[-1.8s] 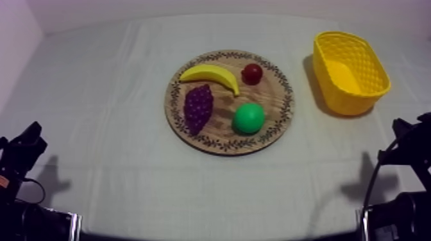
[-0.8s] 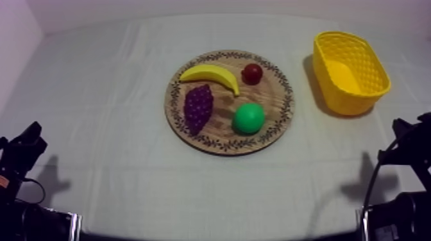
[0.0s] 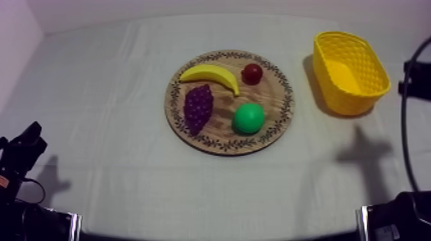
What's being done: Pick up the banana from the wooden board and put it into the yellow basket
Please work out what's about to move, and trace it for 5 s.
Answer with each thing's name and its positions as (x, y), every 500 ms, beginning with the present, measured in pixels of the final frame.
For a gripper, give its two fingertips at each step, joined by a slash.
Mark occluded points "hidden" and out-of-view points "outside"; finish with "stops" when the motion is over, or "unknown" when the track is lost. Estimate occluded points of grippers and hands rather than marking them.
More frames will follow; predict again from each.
robot's right gripper: (406, 68)/(406, 68) outside outside (276, 15)/(276, 15) (280, 20)/(280, 20) (277, 25)/(277, 25) (275, 32)/(275, 22) (272, 31)/outside (261, 50)/(269, 6) (243, 55)/(253, 17) (238, 65)/(246, 29)

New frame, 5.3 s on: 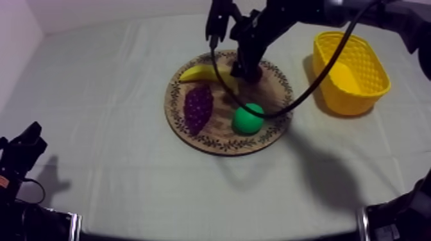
yellow banana: (211, 75) (211, 75) (211, 75) (212, 74) (212, 73) (214, 55) (237, 19) (299, 0) (362, 4) (354, 24) (350, 42)
robot's right gripper: (234, 76)/(241, 39) (217, 86)/(224, 49) (214, 88)/(222, 54) (214, 84)/(220, 60) (213, 83)/(217, 69) (216, 77)/(220, 65) (229, 24)/(237, 13) outside outside (353, 38)/(366, 36) (346, 55)/(359, 53)

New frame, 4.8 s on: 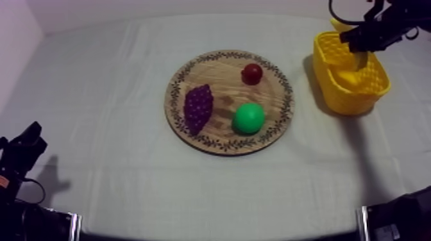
yellow banana: (351, 38) (348, 50) (345, 61) (341, 73) stops
robot's right gripper: (348, 49)/(361, 47) (345, 60)/(357, 59) (340, 69)/(353, 68) (337, 73)/(350, 72) (337, 73)/(353, 72) (346, 61)/(349, 61) (363, 32)/(364, 32) (394, 73)/(394, 73) (370, 121)/(371, 121) (373, 129)/(373, 129) (384, 124)/(384, 124)

